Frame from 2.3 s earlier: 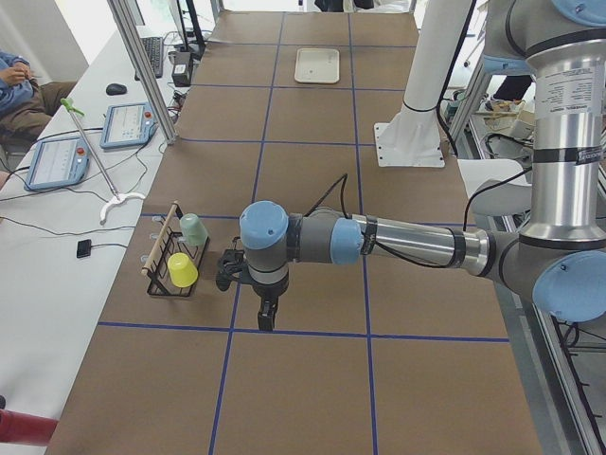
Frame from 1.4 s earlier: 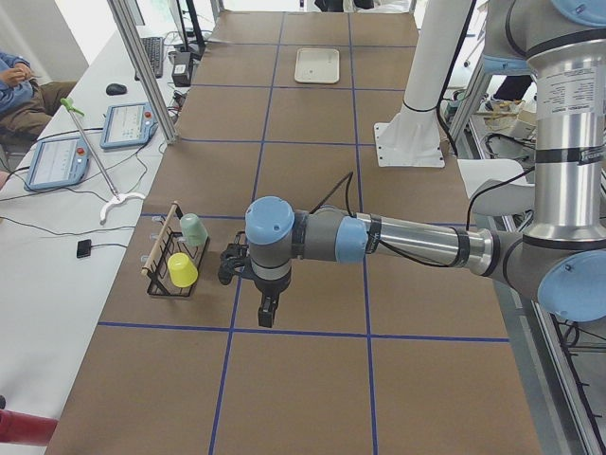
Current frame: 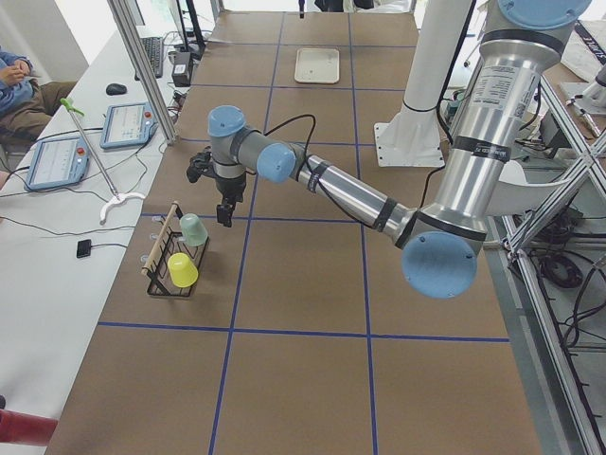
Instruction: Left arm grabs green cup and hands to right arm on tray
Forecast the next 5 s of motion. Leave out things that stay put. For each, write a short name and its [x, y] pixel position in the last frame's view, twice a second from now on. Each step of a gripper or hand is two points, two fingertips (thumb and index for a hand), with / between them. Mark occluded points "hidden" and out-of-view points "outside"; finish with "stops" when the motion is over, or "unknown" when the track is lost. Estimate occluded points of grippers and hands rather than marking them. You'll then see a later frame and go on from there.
pale green cup: [193, 229] [193, 229] [193, 229] [193, 229] [193, 229] [192, 228] [190, 226] [190, 223] [193, 211] [197, 200] [216, 185]
robot's left gripper: [223, 221]/[233, 199] [210, 225]/[220, 204] [201, 231]/[211, 210] [197, 234]/[207, 214] [192, 232]/[202, 212] [190, 235]/[200, 216] [189, 233]/[196, 219] [185, 224]/[192, 210] [188, 221]/[195, 207] [196, 201]/[203, 187] [218, 186]/[223, 170]
robot's right gripper: [302, 22]/[301, 15] [302, 23]/[301, 16] [302, 25]/[301, 18] [303, 26]/[301, 19] [303, 26]/[301, 19] [303, 26]/[301, 19] [303, 27]/[301, 19] [303, 27]/[301, 19] [303, 26]/[301, 19] [302, 27]/[300, 20] [299, 41]/[297, 33]

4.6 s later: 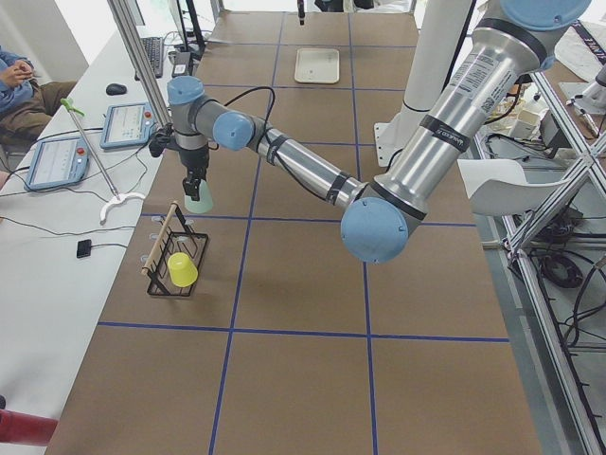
pale green cup: [198, 196] [223, 181] [246, 167] hidden hidden hidden [276, 60] [283, 55] [294, 48] [303, 42] [305, 40]
robot's left gripper: [200, 194]/[207, 179] [225, 183]/[230, 167] [248, 168]/[249, 151] [273, 126]/[269, 108] [279, 93]/[273, 74] [279, 75]/[273, 55] [280, 69]/[272, 50] [292, 65]/[283, 48] [307, 59]/[296, 44] [309, 52]/[299, 38] [311, 52]/[300, 38]
robot's right gripper: [301, 29]/[299, 22] [299, 47]/[298, 40] [299, 59]/[299, 52] [295, 67]/[296, 61] [293, 73]/[296, 71] [294, 72]/[298, 74] [292, 68]/[298, 73] [295, 57]/[302, 68] [299, 43]/[308, 61] [310, 37]/[318, 58] [310, 34]/[318, 56]

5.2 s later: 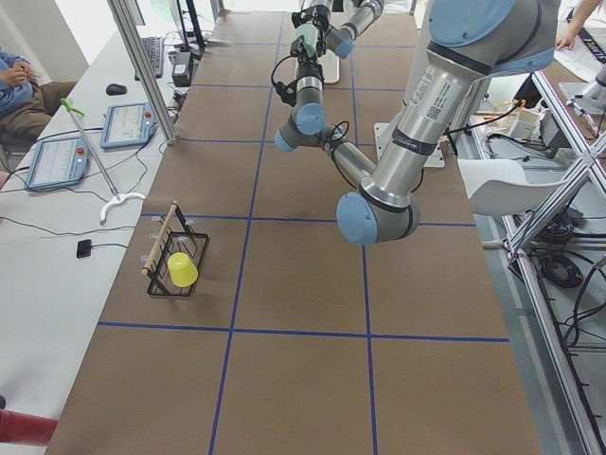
robot's left gripper: [313, 51]/[301, 38] [315, 50]/[303, 37] [317, 50]/[305, 37] [319, 48]/[307, 35] [318, 47]/[307, 34] [318, 49]/[307, 36] [320, 54]/[304, 35] [318, 57]/[303, 38] [298, 81]/[283, 59] [259, 105]/[250, 76] [234, 157]/[232, 125]
robot's right gripper: [309, 35]/[317, 57] [311, 38]/[319, 59] [311, 38]/[319, 59] [311, 40]/[318, 59] [313, 40]/[318, 55] [315, 44]/[317, 50] [316, 46]/[316, 47] [317, 45]/[317, 45] [316, 50]/[316, 51] [304, 48]/[304, 49] [304, 45]/[304, 45]

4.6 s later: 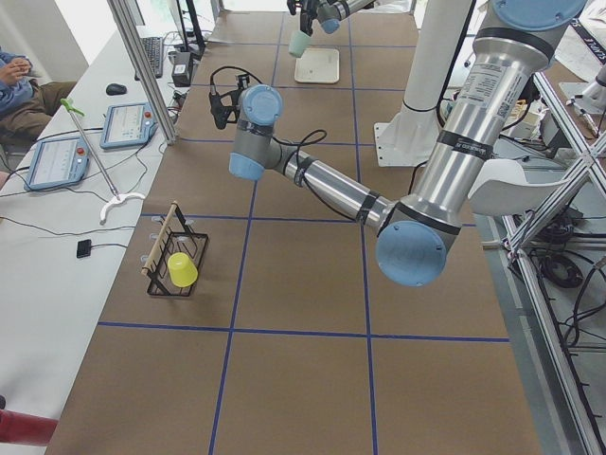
pale green cup: [299, 44] [302, 46] [305, 49] [310, 51] [315, 52] [318, 54] stops
robot's left gripper: [249, 118]/[242, 87] [229, 173]/[229, 141] [213, 214]/[218, 183] [226, 229]/[231, 201] [239, 237]/[242, 209] [247, 233]/[249, 205] [248, 229]/[250, 201] [247, 227]/[250, 199] [249, 235]/[254, 207] [266, 271]/[273, 243] [290, 303]/[295, 271]
robot's right gripper: [302, 47]/[302, 47] [305, 46]/[305, 46] [307, 48]/[307, 48] [314, 49]/[315, 49] [319, 50]/[319, 50] [322, 51]/[322, 51] [323, 52]/[323, 52] [319, 50]/[321, 45] [309, 30]/[311, 25] [309, 15]/[309, 10] [310, 9]/[310, 2]

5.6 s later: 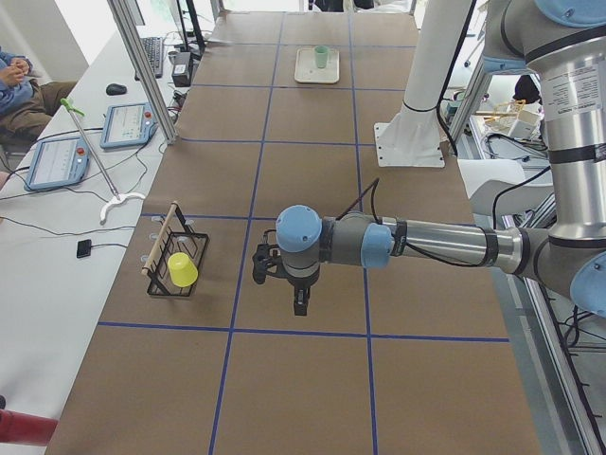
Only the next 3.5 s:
human hand on the left: [18, 66]/[25, 73] [18, 67]/[25, 74] [18, 67]/[26, 74] [18, 67]/[26, 74] [18, 67]/[26, 74] [27, 74]/[34, 80] [36, 81]/[44, 88] [44, 87]/[52, 94]
human hand on the right: [24, 63]/[27, 71] [25, 63]/[28, 72] [24, 64]/[28, 72] [24, 64]/[27, 72] [24, 64]/[27, 72] [31, 69]/[35, 78] [38, 75]/[43, 84] [44, 81]/[50, 89]
robot's left gripper: [302, 308]/[306, 275] [302, 306]/[304, 273] [304, 307]/[306, 274] [304, 304]/[306, 271] [300, 295]/[304, 262] [297, 296]/[301, 262] [299, 300]/[301, 266] [305, 304]/[306, 270]

